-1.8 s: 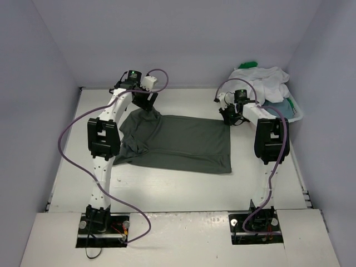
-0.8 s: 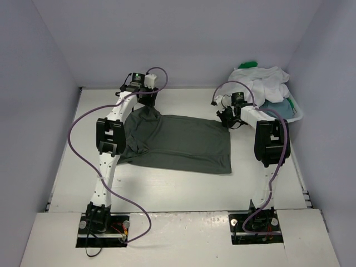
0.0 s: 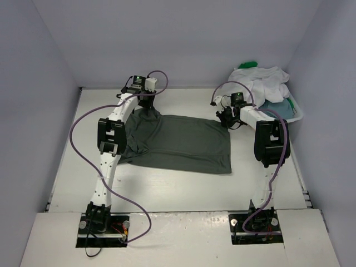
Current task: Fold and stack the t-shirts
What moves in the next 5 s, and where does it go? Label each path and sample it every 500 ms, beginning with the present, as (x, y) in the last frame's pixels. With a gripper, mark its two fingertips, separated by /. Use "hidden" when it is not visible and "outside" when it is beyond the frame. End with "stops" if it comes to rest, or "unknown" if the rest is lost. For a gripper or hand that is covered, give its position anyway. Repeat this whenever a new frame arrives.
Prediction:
dark grey t-shirt: (172, 142) (172, 142) (171, 142) (170, 141) (170, 140) (170, 144) (170, 147) (169, 150) (169, 153) (169, 155) (169, 158)
left gripper: (149, 109)/(153, 100) (147, 108)/(149, 106) (144, 108)/(146, 106) (141, 107)/(143, 106) (140, 106)/(142, 104) (138, 113)/(140, 112) (135, 122)/(138, 120) (133, 131)/(136, 130) (131, 141)/(134, 139) (131, 148)/(133, 146) (129, 155)/(133, 152)
right gripper: (225, 127)/(217, 114) (225, 127)/(217, 115) (223, 128)/(216, 119) (220, 129)/(215, 123) (219, 125)/(214, 119) (216, 128)/(212, 123) (213, 132)/(209, 128) (214, 143)/(210, 139) (215, 152)/(211, 149) (215, 158)/(212, 155) (217, 165)/(212, 161)

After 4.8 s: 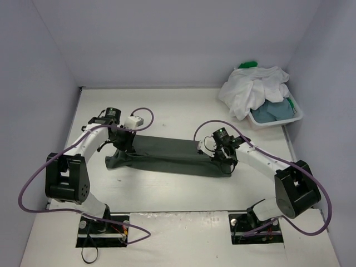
dark grey t-shirt: (169, 156) (169, 158) (169, 159) (169, 159) (169, 159) (168, 159) (166, 157) (163, 155) (164, 152) (165, 151) (166, 149)
left gripper: (130, 152)/(133, 150) (129, 158)/(134, 149) (128, 162)/(136, 145) (127, 162)/(136, 142) (126, 159)/(136, 139) (128, 158)/(136, 142) (131, 150)/(135, 143) (134, 135)/(137, 130) (139, 116)/(143, 111) (142, 114)/(146, 108) (143, 111)/(148, 105)
right gripper: (216, 162)/(212, 159) (217, 167)/(212, 164) (219, 172)/(212, 169) (216, 169)/(207, 165) (211, 164)/(200, 159) (208, 164)/(197, 159) (198, 169)/(189, 166) (184, 178)/(177, 176) (174, 179)/(168, 176) (171, 174)/(164, 171) (170, 168)/(162, 165)

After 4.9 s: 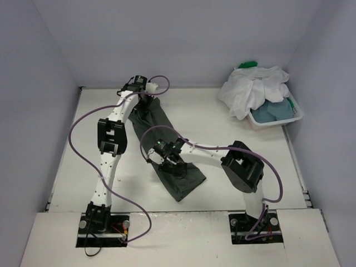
dark grey t-shirt: (166, 150) (165, 147) (164, 145) (166, 145) (168, 145) (163, 146) (164, 144) (167, 143) stops
left gripper: (145, 113)/(149, 106) (139, 106)/(142, 101) (133, 99)/(136, 95) (133, 107)/(136, 103) (136, 120)/(139, 116) (144, 116)/(148, 112) (148, 115)/(152, 111) (131, 107)/(134, 104) (121, 135)/(129, 126) (123, 164)/(134, 151) (135, 173)/(148, 164)
right gripper: (169, 169)/(161, 166) (175, 164)/(166, 161) (181, 160)/(171, 156) (180, 156)/(171, 152) (178, 152)/(169, 148) (166, 160)/(158, 157) (167, 155)/(158, 151) (182, 160)/(167, 151) (194, 168)/(186, 149) (198, 176)/(199, 150) (194, 176)/(198, 162)

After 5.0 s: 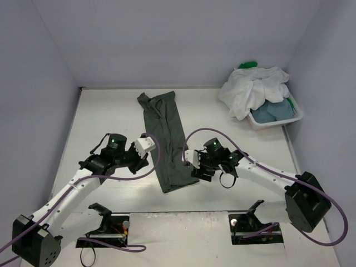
dark grey t-shirt: (167, 142) (167, 142) (167, 142) (167, 142) (167, 142) (167, 142) (167, 144) (167, 148) (167, 152) (166, 151) (166, 145)
left gripper: (135, 173)/(148, 164) (146, 184)/(160, 177) (142, 181)/(155, 174) (137, 179)/(150, 170) (132, 175)/(144, 164) (122, 167)/(131, 154) (116, 163)/(124, 149) (115, 162)/(123, 149) (114, 162)/(122, 148) (113, 162)/(121, 148) (111, 161)/(119, 148)
right gripper: (194, 176)/(198, 162) (191, 173)/(197, 164) (188, 176)/(192, 166) (184, 180)/(188, 168) (174, 191)/(172, 166) (169, 193)/(166, 171) (167, 194)/(164, 176) (168, 195)/(166, 182) (170, 195)/(167, 188) (170, 185)/(168, 180) (169, 161)/(166, 157)

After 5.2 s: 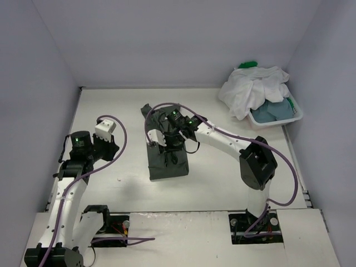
right gripper: (168, 152)/(166, 149) (166, 146)/(164, 143) (168, 147)/(166, 143) (160, 137)/(161, 123) (160, 135)/(162, 120) (162, 141)/(164, 127) (162, 147)/(163, 136) (160, 148)/(161, 138) (156, 146)/(158, 137) (157, 150)/(160, 138) (158, 155)/(162, 138)

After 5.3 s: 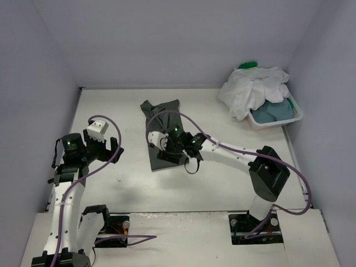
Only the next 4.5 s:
dark grey t-shirt: (165, 136) (165, 136) (165, 136) (165, 135) (169, 142) (172, 152) (172, 152) (172, 152) (176, 150) (180, 154)
left gripper: (114, 162)/(123, 150) (114, 162)/(123, 150) (114, 162)/(123, 150) (113, 162)/(122, 149) (113, 163)/(122, 150) (115, 162)/(125, 150) (133, 148)/(141, 141) (153, 134)/(158, 132) (168, 141)/(172, 139) (179, 146)/(182, 143)
right gripper: (158, 157)/(164, 139) (157, 169)/(161, 144) (154, 173)/(156, 148) (154, 168)/(156, 155) (167, 174)/(167, 168) (172, 179)/(171, 174) (174, 177)/(173, 172) (176, 175)/(175, 170) (175, 168)/(174, 163) (177, 163)/(176, 158)

